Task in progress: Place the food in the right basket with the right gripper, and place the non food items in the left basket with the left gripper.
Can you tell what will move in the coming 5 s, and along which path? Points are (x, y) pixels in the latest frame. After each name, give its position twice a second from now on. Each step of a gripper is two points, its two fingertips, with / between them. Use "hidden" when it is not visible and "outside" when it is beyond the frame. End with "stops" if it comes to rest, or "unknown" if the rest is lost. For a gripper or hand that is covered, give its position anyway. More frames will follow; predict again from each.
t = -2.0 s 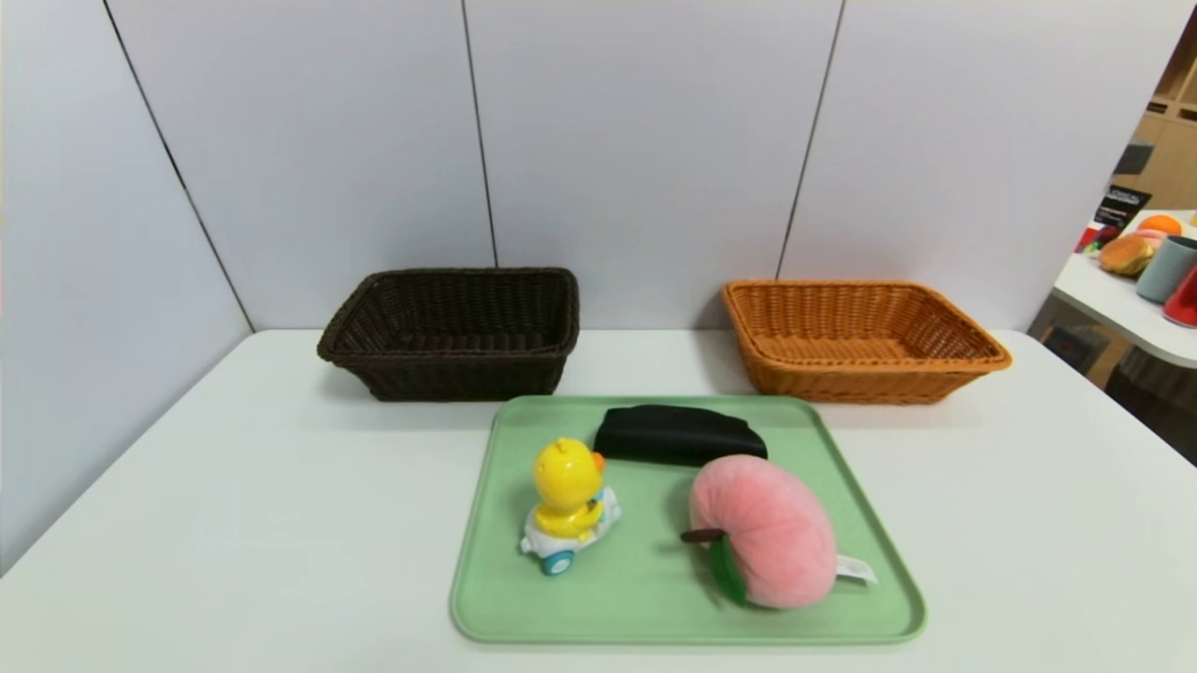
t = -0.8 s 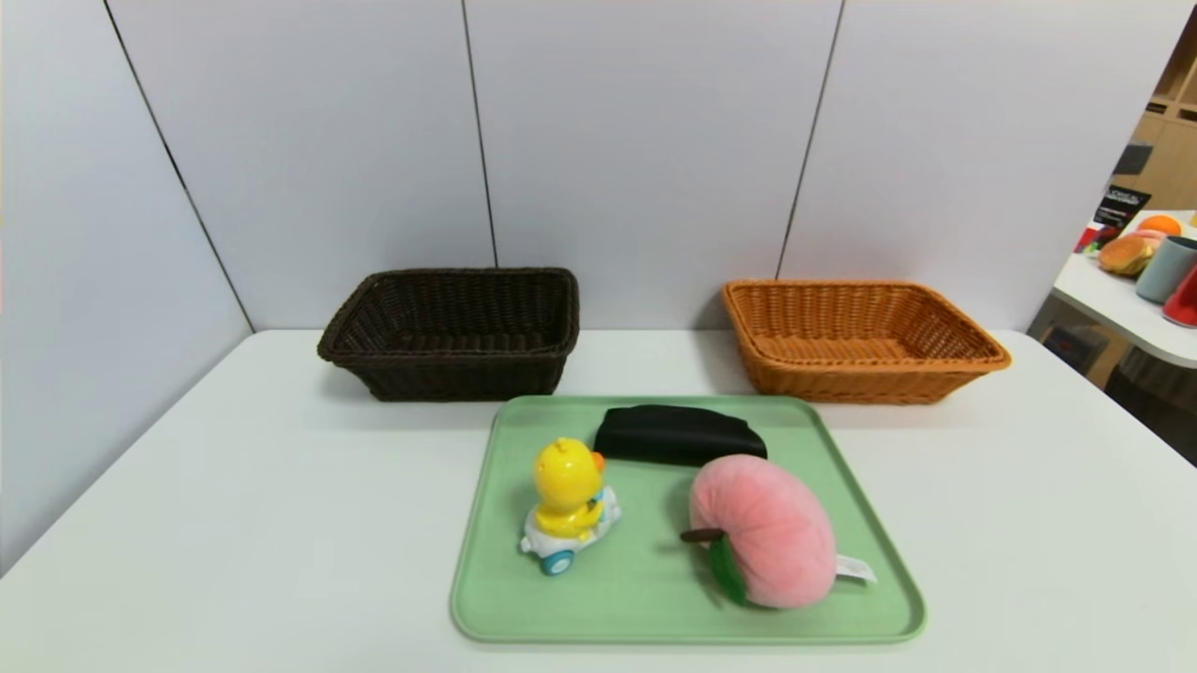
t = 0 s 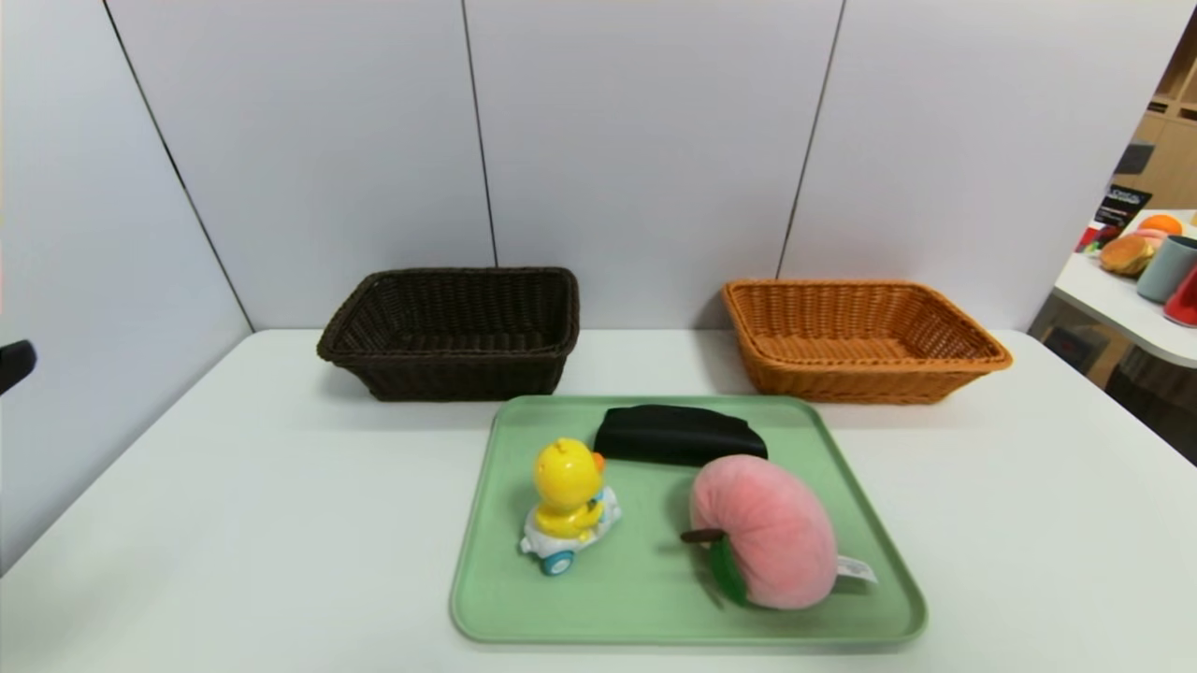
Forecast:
robot's left gripper: outside/(65, 329) (82, 320)/(208, 350) (160, 339)/(273, 374) (171, 359)/(282, 396) (167, 362)/(279, 399) (167, 366)/(279, 402) (164, 368)/(276, 404) stops
robot's right gripper: outside (907, 371)/(1001, 336) (850, 494)/(951, 452) (808, 532)/(916, 492) (759, 538)/(866, 505) (749, 551)/(854, 517) (734, 549)/(836, 520) (717, 553)/(814, 526) (716, 560)/(812, 532) (715, 561)/(812, 533) (724, 557)/(799, 536)

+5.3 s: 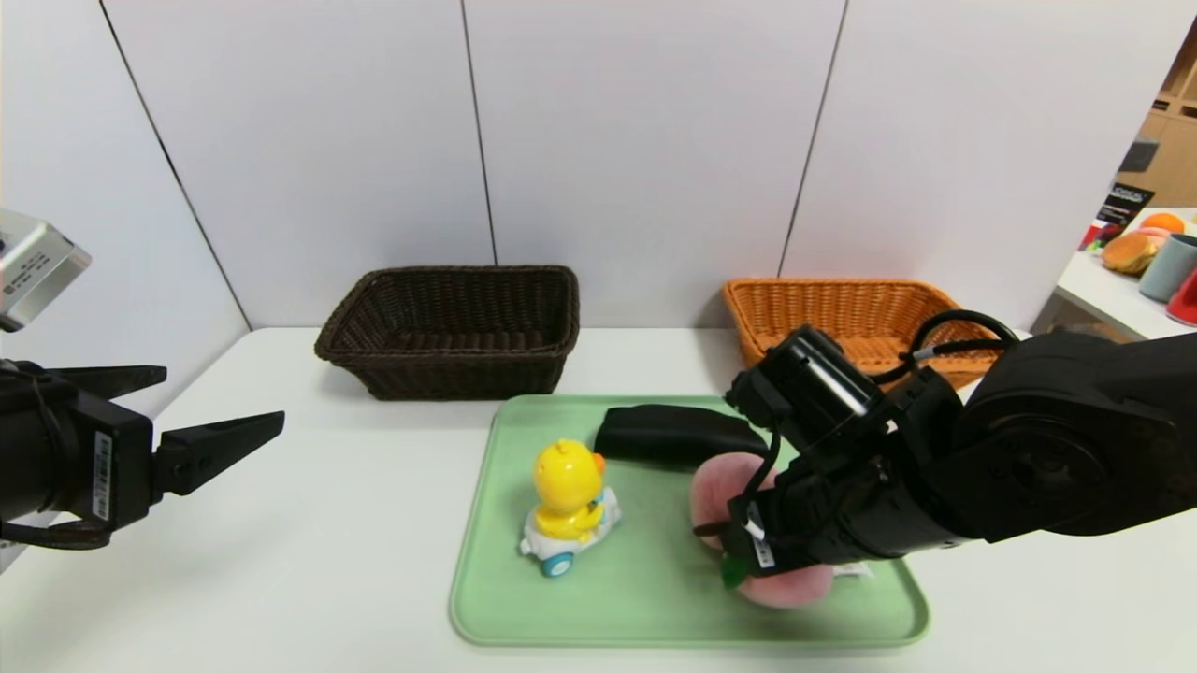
pink plush peach: (761, 531) (759, 513) (786, 356) (872, 191) (853, 213) (849, 247) (845, 274) (843, 285) (837, 301) (819, 319) (799, 329)
robot's right gripper: (738, 558)/(787, 544) (741, 534)/(781, 524) (766, 351)/(810, 354) (864, 172)/(900, 189) (836, 227)/(865, 245) (834, 265)/(863, 280) (831, 287)/(862, 302) (819, 291)/(876, 317) (808, 307)/(876, 334) (806, 312)/(876, 341) (814, 301)/(890, 327)

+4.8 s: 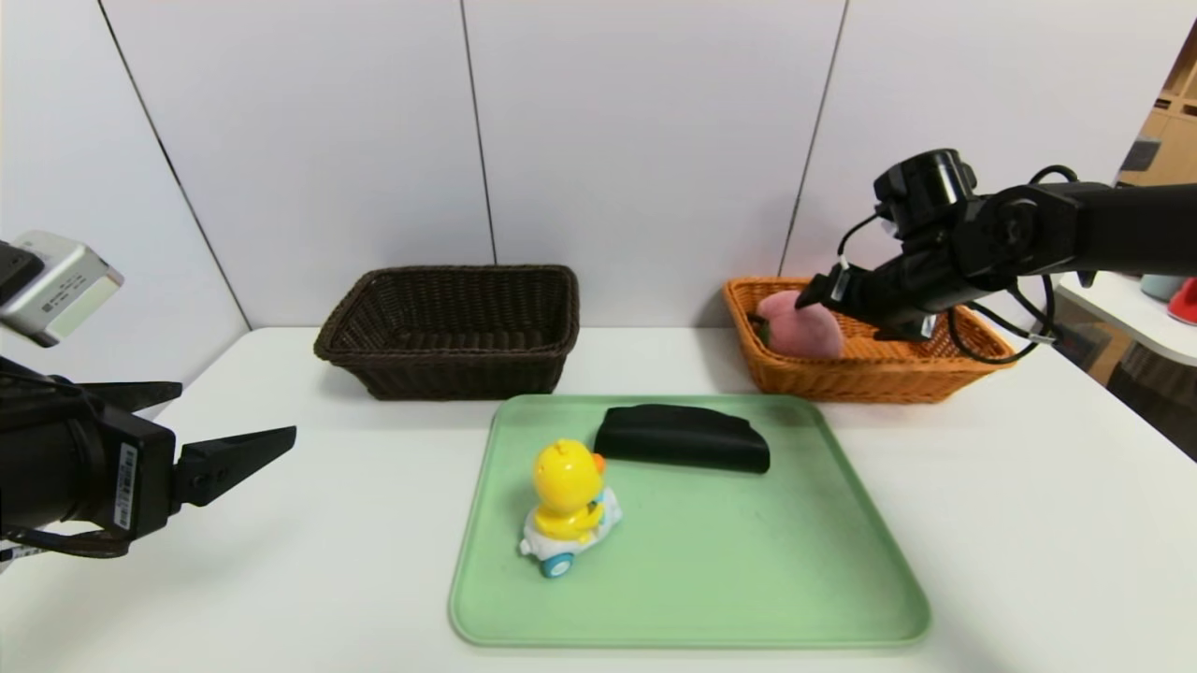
robot's left gripper: (182, 391)/(290, 427) (187, 376)/(294, 412) (267, 443)/(354, 510) (342, 500)/(413, 593) (413, 488)/(482, 585) (473, 492)/(540, 584) (505, 486)/(572, 570) (542, 482)/(608, 561) (552, 484)/(618, 559) stops
robot's right gripper: (808, 312)/(880, 339) (825, 276)/(915, 296) (852, 217)/(966, 228) (904, 164)/(1025, 184) (914, 154)/(1035, 180) (932, 146)/(1054, 176) (947, 153)/(1069, 185) (969, 163)/(1091, 197) (988, 164)/(1109, 200) (997, 165)/(1118, 202) (1004, 166)/(1122, 207)

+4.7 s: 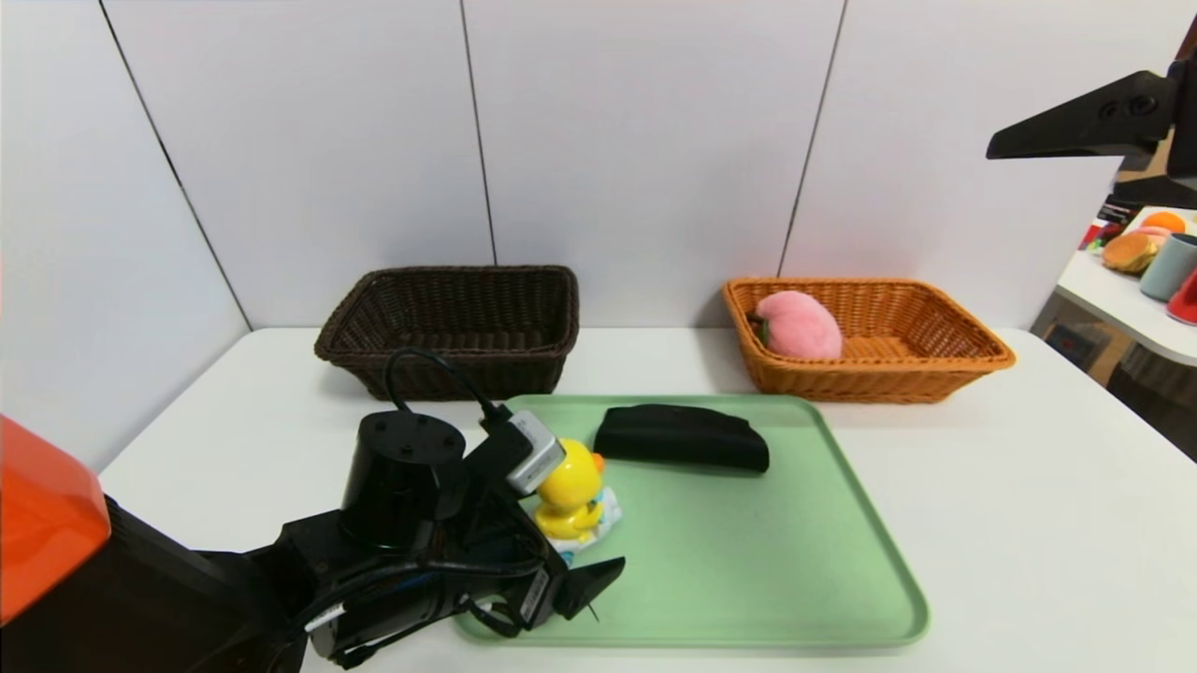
yellow duck toy car: (570, 507) (570, 507) (570, 507) (571, 507) (573, 507) (574, 505) (571, 495) (569, 486) (555, 455) (512, 369) (470, 282)
robot's left gripper: (552, 488)/(618, 559) (552, 488)/(619, 559) (556, 481)/(623, 551) (556, 479)/(623, 547) (568, 495)/(607, 534) (572, 503)/(601, 533) (571, 502)/(600, 531) (569, 485)/(599, 513) (560, 444)/(593, 470) (530, 354)/(568, 376) (473, 281)/(512, 295)
robot's right gripper: (1000, 164)/(1120, 203) (1006, 164)/(1124, 206) (1006, 167)/(1123, 209) (1014, 169)/(1131, 211) (1017, 167)/(1134, 210) (1027, 166)/(1143, 209) (1029, 176)/(1145, 218) (1021, 195)/(1139, 233) (1022, 217)/(1140, 252) (1034, 231)/(1151, 265) (1050, 245)/(1168, 278)

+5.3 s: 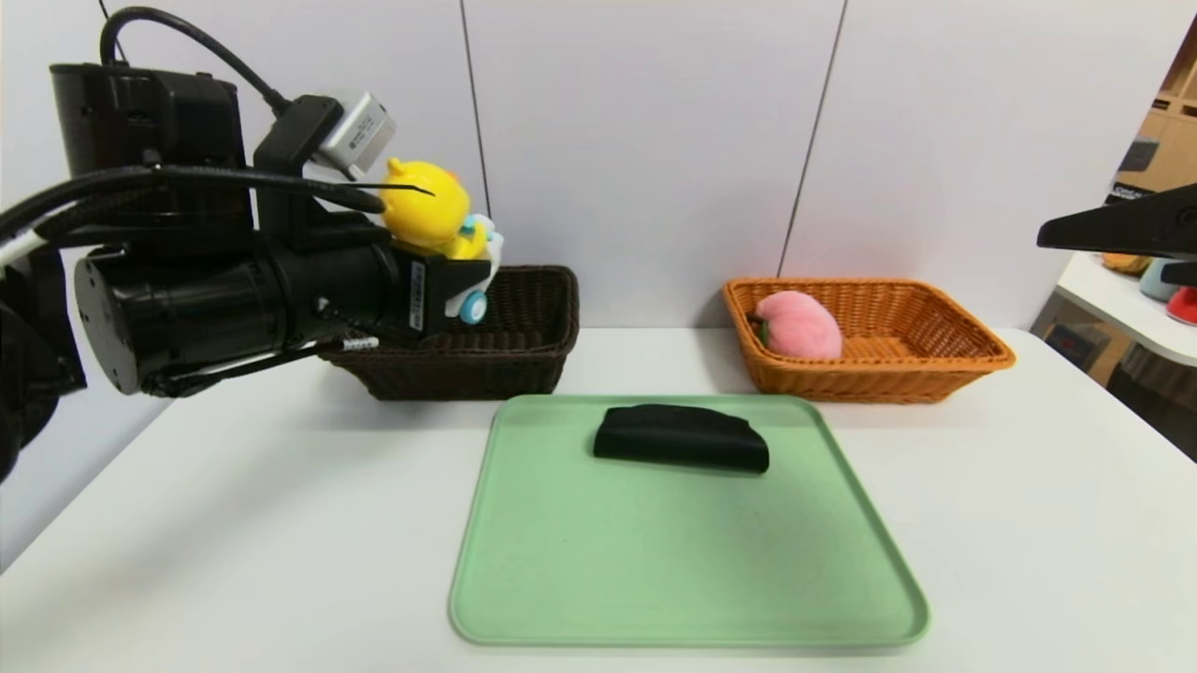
yellow duck toy car: (443, 239) (408, 227) (417, 239) (422, 263) (427, 284) (434, 296) stops
robot's left gripper: (439, 250)/(477, 261) (408, 244)/(440, 252) (417, 258)/(447, 264) (421, 286)/(449, 291) (427, 296)/(454, 300) (431, 312)/(457, 316) (435, 319)/(461, 322) (438, 322)/(463, 325) (436, 317)/(461, 320) stops
robot's right gripper: (1050, 257)/(1168, 287) (1044, 272)/(1163, 300) (1036, 284)/(1151, 314) (1039, 283)/(1152, 314) (1041, 282)/(1154, 313) (1037, 286)/(1148, 316) (1037, 290)/(1147, 322) (1029, 292)/(1138, 323) (1020, 293)/(1131, 324) stops

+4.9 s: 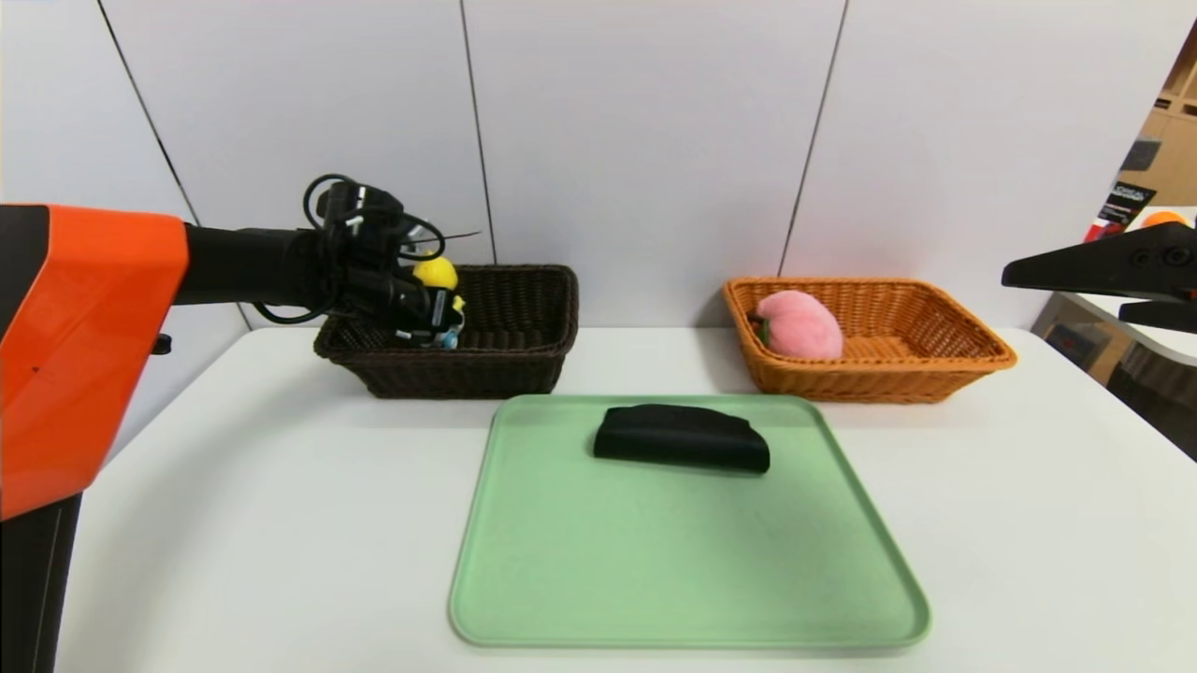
robot's left gripper: (432, 317)/(460, 319) (419, 317)/(468, 321) (411, 293)/(472, 297) (421, 224)/(484, 243) (497, 266)/(553, 307) (563, 308)/(620, 368) (632, 338)/(681, 407) (692, 389)/(734, 469) (693, 387)/(734, 458) (682, 397)/(722, 460) (678, 404)/(716, 463)
robot's right gripper: (1015, 292)/(1126, 323) (1019, 292)/(1130, 323) (1022, 294)/(1132, 325) (1025, 289)/(1135, 322) (1046, 334)/(1165, 352) (1098, 442)/outside (1090, 421)/outside (1086, 397)/outside (1106, 392)/outside (1137, 393)/outside (1155, 393)/outside

